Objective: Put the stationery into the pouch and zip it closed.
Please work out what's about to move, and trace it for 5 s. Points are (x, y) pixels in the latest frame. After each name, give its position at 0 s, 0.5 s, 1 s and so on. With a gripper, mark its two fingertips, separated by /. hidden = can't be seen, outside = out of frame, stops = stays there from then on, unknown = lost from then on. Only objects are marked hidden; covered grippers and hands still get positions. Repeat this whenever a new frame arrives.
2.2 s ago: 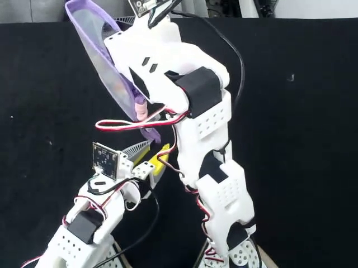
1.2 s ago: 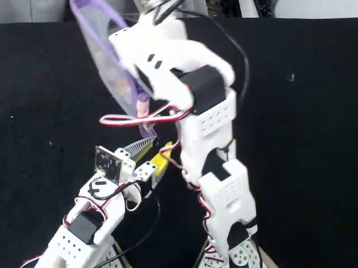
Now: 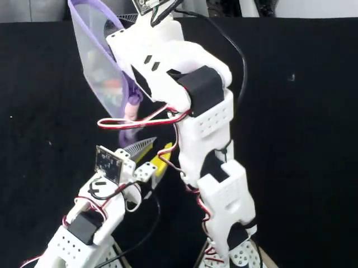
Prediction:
left gripper: (157, 137)/(172, 142) (153, 137)/(170, 141) (148, 133)/(165, 137) (141, 128)/(157, 132) (135, 137)/(153, 140) (134, 138)/(161, 145) (135, 130)/(162, 138) (140, 128)/(164, 134) (145, 129)/(169, 137) (147, 130)/(170, 138) (145, 126)/(171, 133)

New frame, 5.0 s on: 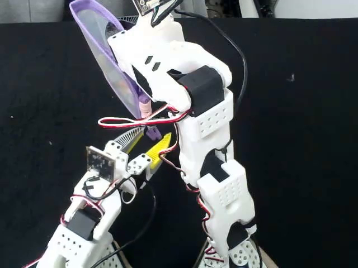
purple mesh zipper pouch: (111, 60) (111, 59) (110, 59) (115, 64) (127, 77) (137, 90) (139, 91) (140, 89) stops
left gripper: (145, 126)/(171, 133) (146, 125)/(165, 129) (147, 125)/(159, 126) (131, 124)/(140, 124) (91, 122)/(102, 124) (84, 122)/(95, 124) (83, 121)/(94, 123) (81, 119)/(92, 121) stops
right gripper: (109, 22)/(115, 18) (109, 22)/(115, 18) (109, 22)/(115, 18) (112, 27)/(118, 23) (120, 37)/(126, 34) (119, 46)/(136, 37) (139, 58)/(162, 47) (165, 71)/(193, 61) (169, 107)/(196, 92) (151, 123)/(175, 100) (144, 108)/(169, 90)

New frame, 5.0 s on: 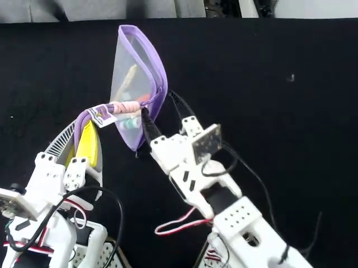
purple mesh zipper pouch: (138, 88) (127, 91) (118, 94) (111, 96) (109, 98) (107, 99) (107, 97) (107, 97) (105, 97) (103, 96) (78, 107)
left gripper: (79, 117)/(91, 119) (77, 116)/(88, 118) (68, 112)/(80, 115) (41, 88)/(54, 98) (35, 31)/(48, 42) (26, 0)/(40, 7) (0, 0)/(8, 2) (0, 3)/(0, 5) (0, 8)/(0, 11) outside outside
right gripper: (144, 108)/(169, 90) (139, 106)/(155, 95) (134, 105)/(141, 99) (127, 107)/(133, 101) (125, 108)/(131, 103) (124, 108)/(131, 103) (123, 109)/(130, 104) (124, 109)/(130, 105) (124, 109)/(130, 105) (124, 109)/(130, 104) (129, 116)/(134, 112)

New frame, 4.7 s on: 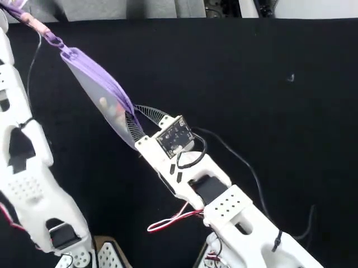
purple mesh zipper pouch: (101, 94) (63, 115) (78, 105) (67, 127) (56, 149) stops
left gripper: outside outside (35, 16)/(40, 11) (81, 39)/(85, 34) (126, 61)/(130, 57) (98, 43)/(102, 38) outside outside outside (43, 147)/(48, 147) (65, 158)/(70, 158)
right gripper: (125, 110)/(130, 105) (133, 120)/(136, 117) (139, 115)/(142, 113) (145, 111)/(148, 109) (150, 108)/(153, 105) (155, 105)/(158, 103) (159, 97)/(162, 95) (175, 96)/(179, 94) (200, 100)/(204, 98) (225, 104)/(230, 102) (219, 117)/(223, 115)

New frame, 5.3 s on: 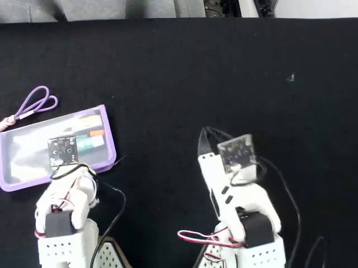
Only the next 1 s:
left gripper: (87, 169)/(92, 169) (81, 178)/(87, 178) (81, 178)/(87, 179)
right gripper: (203, 128)/(206, 127) (213, 155)/(216, 154) (231, 160)/(235, 159)

